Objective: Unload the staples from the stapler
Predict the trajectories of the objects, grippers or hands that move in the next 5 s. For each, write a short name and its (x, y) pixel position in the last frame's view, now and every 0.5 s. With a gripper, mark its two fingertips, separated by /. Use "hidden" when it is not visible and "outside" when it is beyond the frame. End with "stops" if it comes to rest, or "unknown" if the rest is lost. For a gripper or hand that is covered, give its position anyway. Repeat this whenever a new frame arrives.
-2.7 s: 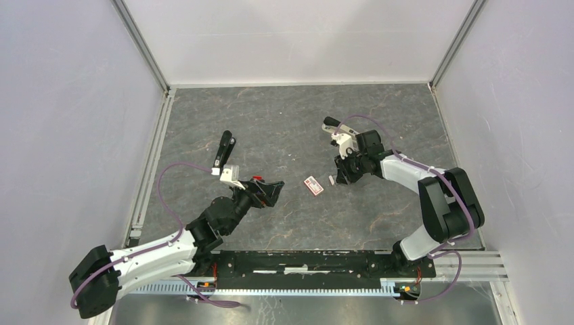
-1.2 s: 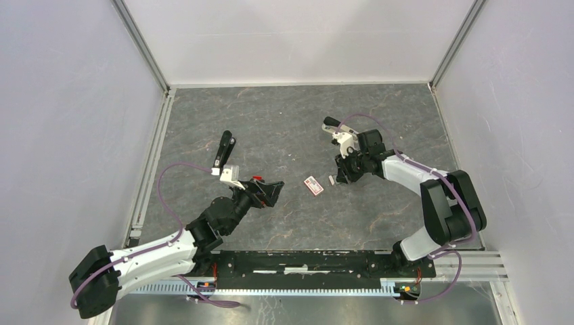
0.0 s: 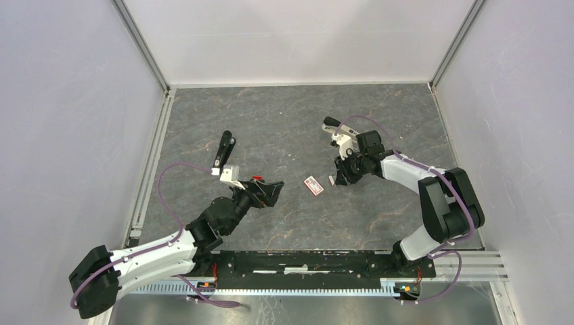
small silver strip of staples: hidden hidden hidden hidden hidden hidden hidden (362, 151) (351, 165) (339, 180) (330, 192)
robot's left gripper: (264, 180)/(282, 181) (264, 180)/(282, 181) (262, 177)/(279, 179) (263, 179)/(280, 183) (266, 181)/(283, 186) (266, 181)/(283, 186) (266, 181)/(283, 185) (266, 181)/(283, 186) (281, 183)/(295, 191) (309, 185)/(316, 206) (320, 183)/(325, 206)
robot's right gripper: (336, 182)/(339, 180) (335, 182)/(338, 180) (353, 161)/(363, 152) (360, 151)/(370, 133) (366, 152)/(373, 137) (367, 155)/(373, 144) (367, 156)/(369, 152) (368, 155)/(368, 153) (357, 159)/(358, 158) (338, 183)/(338, 182) (334, 193)/(333, 191)

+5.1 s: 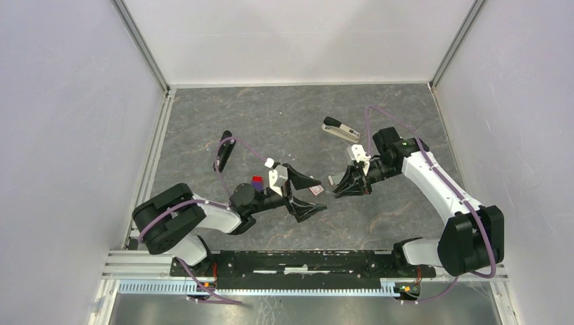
small silver strip of staples: (330, 193) (330, 197) (329, 195) (328, 193) (325, 188) (315, 177) (312, 176) (309, 175) (307, 175) stops
robot's left gripper: (322, 183)/(327, 205) (328, 187)/(330, 200) (329, 191)/(330, 198) (329, 189)/(330, 193) (328, 188)/(329, 190) (310, 173)/(311, 173) (302, 168)/(303, 167) (301, 173)/(302, 172) stops
robot's right gripper: (334, 194)/(333, 192) (333, 196)/(332, 194) (332, 194)/(331, 193) (331, 193)/(330, 191) (332, 198)/(329, 184) (337, 186)/(337, 163) (321, 183)/(324, 162) (309, 190)/(312, 173) (306, 183)/(307, 173) (305, 179)/(305, 175) (305, 178)/(305, 178)

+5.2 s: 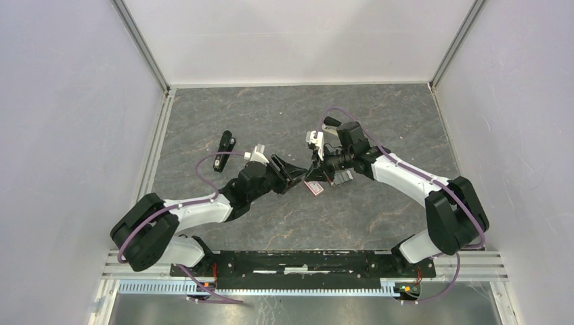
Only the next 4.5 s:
small silver strip of staples: (305, 179) (310, 192) (316, 205) (316, 210) (316, 215) (316, 216) (316, 216) (316, 216) hidden hidden
robot's left gripper: (301, 178)/(307, 171) (275, 163)/(289, 174) (298, 183)/(298, 212) (307, 203)/(300, 224) (314, 209)/(309, 223) (315, 212)/(312, 219) (315, 213)/(314, 217) (315, 214)/(313, 217) (313, 214)/(312, 217) (318, 215)/(319, 218)
robot's right gripper: (305, 178)/(305, 178) (310, 190)/(310, 190) (316, 204)/(316, 204) (317, 215)/(316, 215) (316, 215)/(316, 215) (316, 215)/(316, 215) (316, 216)/(316, 216) (317, 218)/(315, 214) (327, 202)/(323, 190) (337, 196)/(334, 177)

